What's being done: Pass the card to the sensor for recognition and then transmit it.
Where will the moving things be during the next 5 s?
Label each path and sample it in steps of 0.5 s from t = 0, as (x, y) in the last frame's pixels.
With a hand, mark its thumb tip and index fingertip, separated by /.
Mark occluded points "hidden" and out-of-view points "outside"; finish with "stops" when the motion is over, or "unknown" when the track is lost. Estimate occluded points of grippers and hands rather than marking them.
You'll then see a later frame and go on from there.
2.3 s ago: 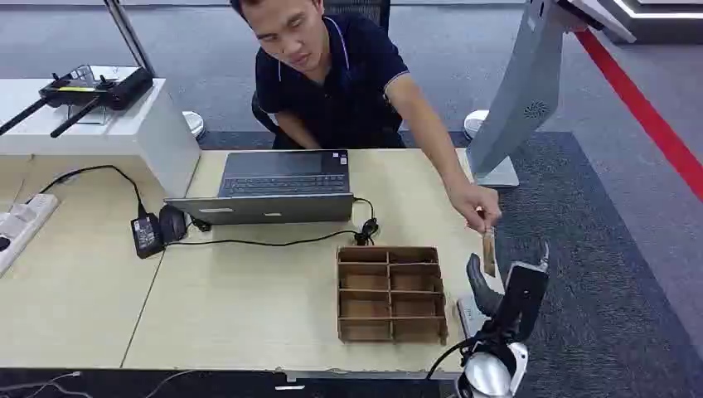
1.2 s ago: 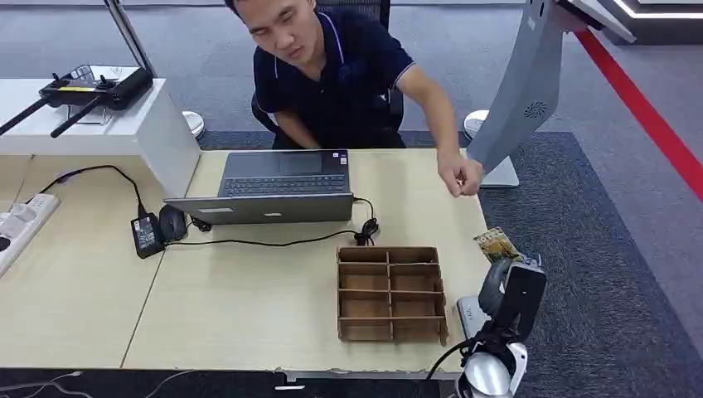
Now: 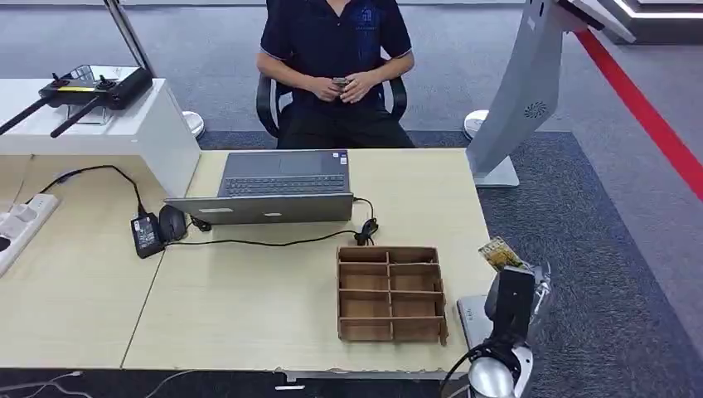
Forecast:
yellow patterned card: (504, 257) (509, 272) (514, 286) (519, 295) (522, 281) (525, 267) (507, 244) (479, 219) (468, 215) (467, 211) (426, 168)
robot hand: (504, 269)/(518, 265) (509, 283)/(524, 279) (513, 297)/(529, 292) (517, 305)/(533, 301) (519, 293)/(536, 288) (522, 281)/(538, 276) (507, 257)/(522, 252) (484, 230)/(497, 225) (475, 225)/(488, 218) (468, 223)/(487, 212) (447, 223)/(517, 200)
human hand on the right: (347, 78)/(342, 93) (349, 80)/(345, 94) (350, 82)/(349, 94) (351, 84)/(351, 95) outside outside outside (436, 121)/(446, 122) (447, 207)/(457, 200) (445, 206)/(455, 198) (414, 154)/(425, 148)
human hand on the left: (337, 81)/(339, 91) (341, 83)/(342, 92) (344, 84)/(345, 93) (347, 85)/(347, 93) (346, 84)/(347, 92) (345, 84)/(347, 92) (339, 104)/(340, 112) (331, 131)/(329, 139) stops

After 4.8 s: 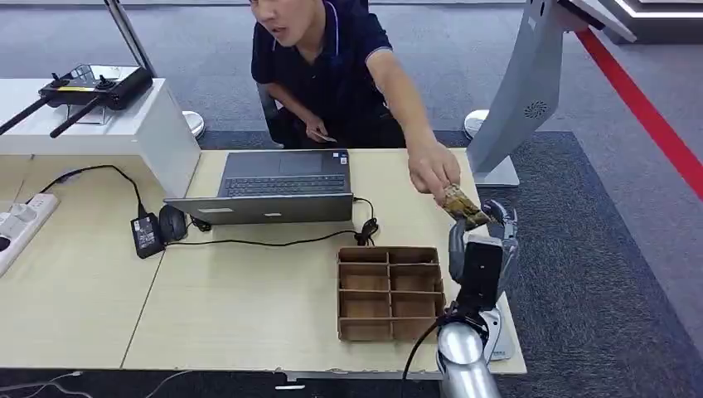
yellow patterned card: (465, 207) (376, 113) (345, 78) (347, 85) (351, 92) (357, 96) (345, 100) (340, 102) (342, 102) (348, 104) (352, 110)
robot hand: (460, 221)/(487, 202) (442, 225)/(514, 201) (435, 233)/(507, 208) (432, 238)/(503, 210) (431, 237)/(502, 203) (430, 236)/(499, 196) (427, 240)/(491, 192) (419, 246)/(472, 191) (411, 252)/(453, 191) (407, 256)/(439, 194) (404, 257)/(431, 200)
human hand on the right: (442, 202)/(451, 194) (371, 104)/(378, 108) (349, 74)/(352, 81) (355, 82)/(356, 89) (356, 87)/(357, 96) (357, 90)/(358, 99) (344, 94)/(341, 104) (339, 96)/(335, 107) (341, 96)/(338, 107) (345, 99)/(347, 111) (346, 107)/(351, 119)
human hand on the left: (327, 134)/(324, 141) (330, 113)/(327, 120) (335, 87)/(334, 95) (337, 84)/(338, 92) (339, 88)/(341, 96) (341, 87)/(344, 96) (337, 91)/(337, 101) (335, 93)/(334, 103) (338, 94)/(337, 104) (342, 98)/(341, 106) (342, 103)/(341, 110)

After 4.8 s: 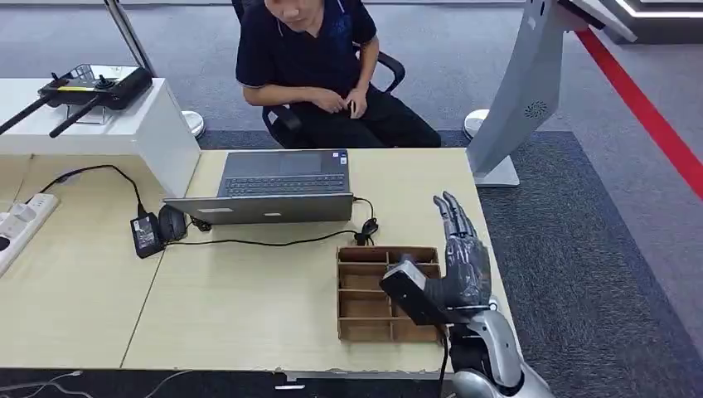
robot hand: (405, 256)/(435, 197) (403, 259)/(426, 205) (401, 260)/(419, 209) (401, 259)/(415, 218) (405, 255)/(408, 244) (404, 257)/(407, 237) (402, 258)/(406, 236) (400, 259)/(404, 234) stops

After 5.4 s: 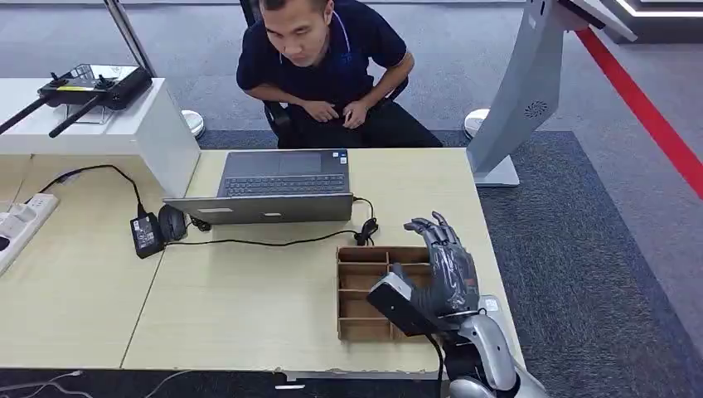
robot hand: (395, 265)/(405, 227) (397, 269)/(408, 228) (398, 273)/(411, 230) (401, 284)/(410, 240) (401, 286)/(410, 241) (402, 285)/(413, 241) (403, 285)/(417, 242) (403, 286)/(421, 239) (403, 286)/(421, 239) (401, 283)/(420, 238) (398, 280)/(420, 237)

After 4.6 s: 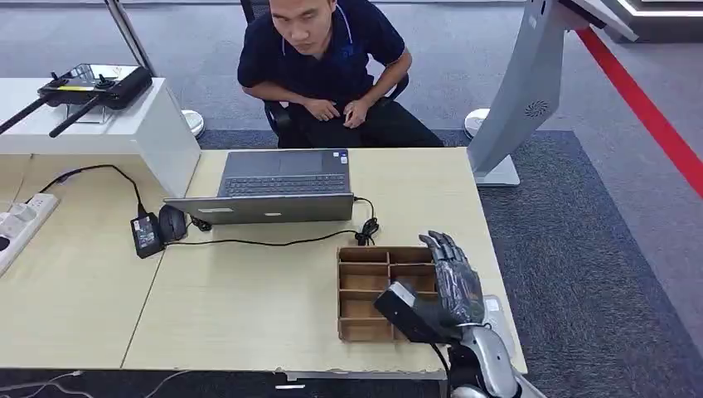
robot hand: (401, 283)/(420, 237) (398, 279)/(420, 237) (395, 277)/(419, 237) (395, 276)/(417, 234) (395, 274)/(417, 229) stops
human hand on the left: (335, 104)/(338, 115) (335, 104)/(338, 115) (334, 104)/(338, 115) (334, 104)/(337, 115) (334, 104)/(337, 115) (334, 104)/(337, 114) (340, 108)/(341, 118) (347, 110)/(349, 121) stops

